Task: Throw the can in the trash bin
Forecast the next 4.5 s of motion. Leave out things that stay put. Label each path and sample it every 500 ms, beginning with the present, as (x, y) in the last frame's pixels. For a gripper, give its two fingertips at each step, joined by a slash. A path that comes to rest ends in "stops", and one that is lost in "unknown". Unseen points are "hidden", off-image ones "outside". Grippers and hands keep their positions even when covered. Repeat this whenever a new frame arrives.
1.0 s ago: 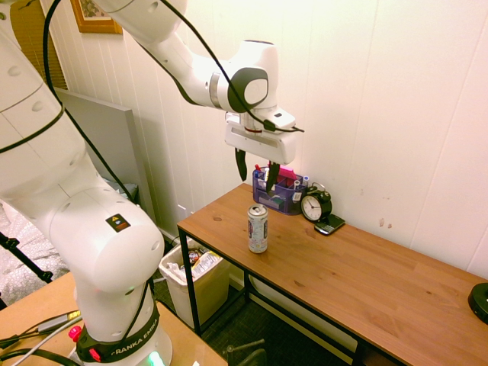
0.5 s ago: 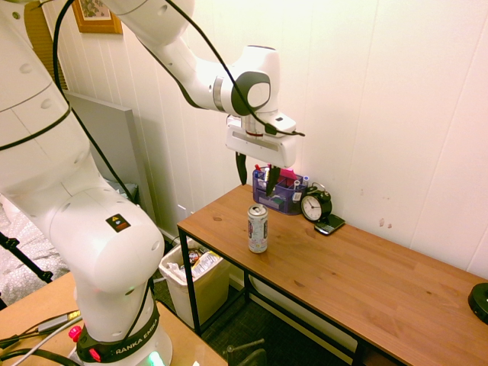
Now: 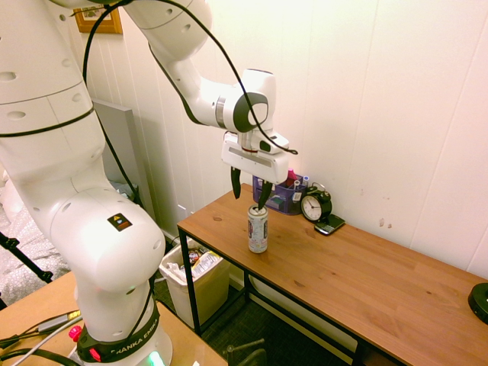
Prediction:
silver drink can: (258, 229) (258, 229) (258, 229) (258, 229) (257, 228) (246, 194) (219, 152) (197, 144) (198, 198) (204, 251)
gripper: (261, 206)/(239, 196) (263, 210)/(241, 199) (263, 218)/(243, 208) (269, 220)/(249, 210) (265, 219)/(250, 212) (261, 196)/(248, 191) (223, 132)/(211, 131) (199, 128)/(187, 128) (195, 130)/(183, 130) (207, 122)/(188, 122)

